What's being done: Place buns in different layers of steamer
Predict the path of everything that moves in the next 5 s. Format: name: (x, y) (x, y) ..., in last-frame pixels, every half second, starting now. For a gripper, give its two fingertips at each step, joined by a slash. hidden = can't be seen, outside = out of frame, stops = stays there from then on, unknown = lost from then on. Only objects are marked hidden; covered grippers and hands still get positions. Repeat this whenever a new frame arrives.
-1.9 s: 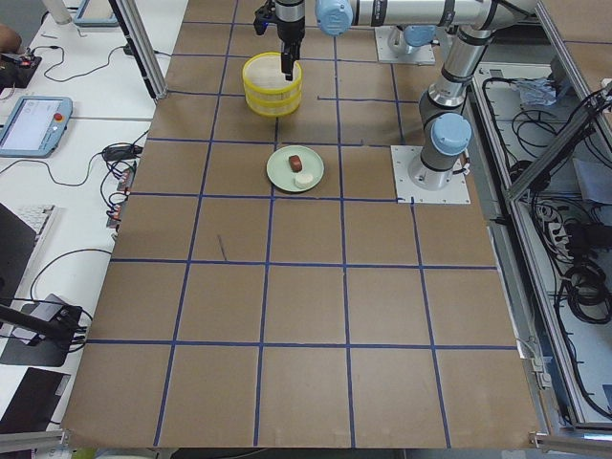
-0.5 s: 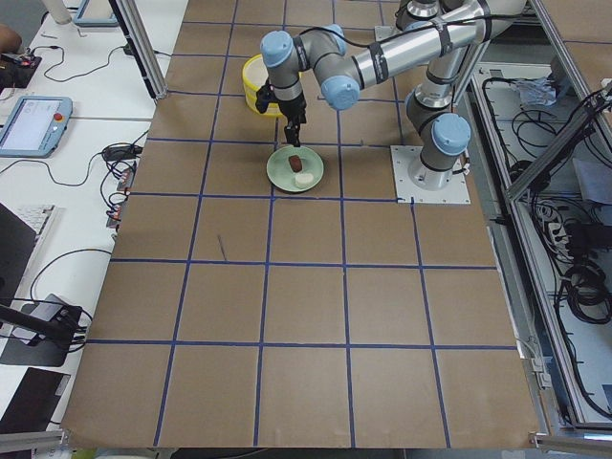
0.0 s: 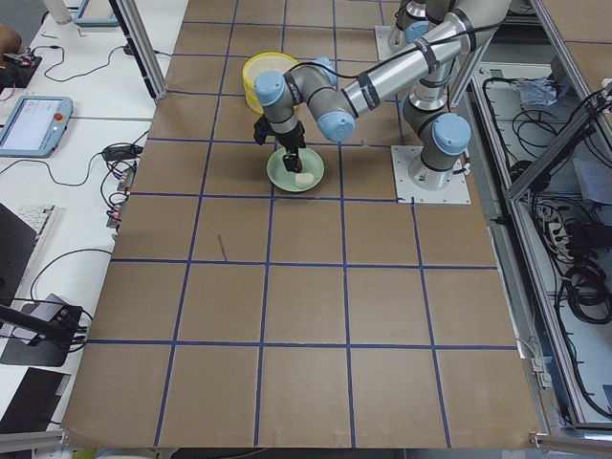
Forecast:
white bun: (303, 179) (303, 179) (303, 179) (302, 179) (299, 180) (296, 181) (288, 158) (279, 131) (270, 107) (262, 83) hidden
yellow steamer top layer: (272, 77) (272, 77) (272, 77) (271, 77) (269, 76) (267, 75) (268, 49) (272, 29) (278, 22) (283, 15) (280, 23)
right gripper: (296, 172)/(290, 167) (299, 184)/(294, 176) (300, 188)/(295, 180) (299, 186)/(294, 179) (298, 184)/(292, 178) (296, 181)/(290, 177) (289, 157)/(285, 153) (280, 131)/(278, 126) (272, 107)/(270, 102) (264, 83)/(263, 77) (266, 93)/(265, 87)
left gripper: outside (269, 40)/(268, 32) (268, 50)/(267, 43) (268, 58)/(267, 51) (269, 58)/(268, 52) (270, 58)/(269, 52) (272, 34)/(272, 29) (274, 18)/(274, 13) outside outside outside

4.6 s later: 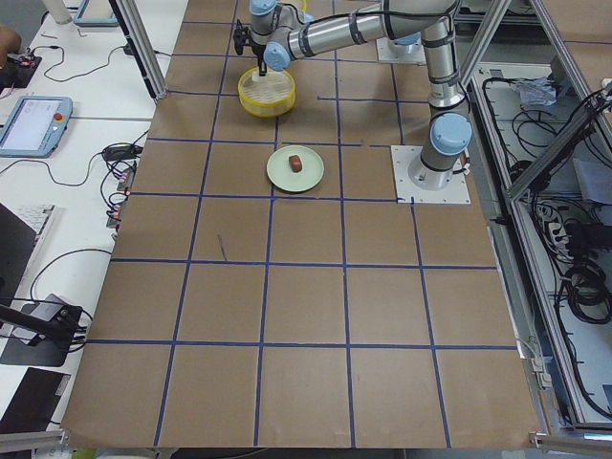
brown bun: (295, 164) (295, 164) (295, 164) (295, 164) (295, 164) (295, 164) (295, 164) (295, 164) (295, 164) (295, 164) (291, 142)
yellow steamer top layer: (285, 13) (278, 26) (271, 39) (265, 53) (262, 67) (262, 74) stops
right gripper: (262, 77)/(261, 71) (267, 100)/(267, 94) (273, 123)/(272, 116) (279, 144)/(279, 137) (288, 161)/(287, 153) (293, 168)/(291, 160) (296, 170)/(294, 162) (297, 171)/(295, 162) (295, 170)/(293, 162) (293, 169)/(292, 161) (288, 146)/(287, 138)
left gripper: outside outside outside (271, 36)/(270, 31) (269, 50)/(268, 45) (269, 57)/(268, 51) (271, 59)/(269, 52) (272, 55)/(269, 47) (269, 43)/(268, 36) (267, 32)/(267, 24) outside

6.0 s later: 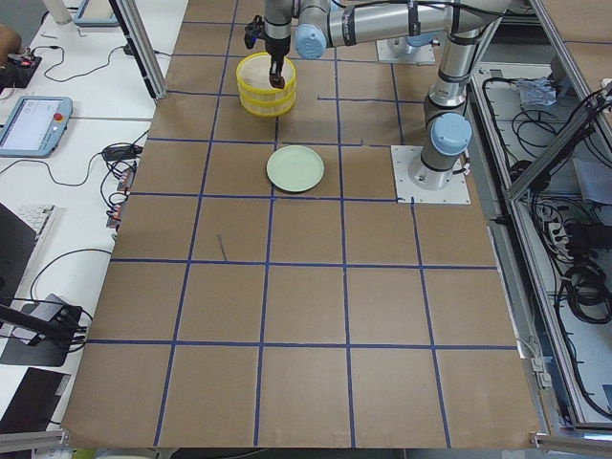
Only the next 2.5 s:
brown bun: (277, 81) (267, 81) (258, 80) (251, 79) stops
right gripper: (275, 85)/(274, 77) (268, 79)/(268, 72) (261, 72)/(263, 66) (258, 70)/(260, 63) (265, 78)/(265, 70) (270, 83)/(269, 75)

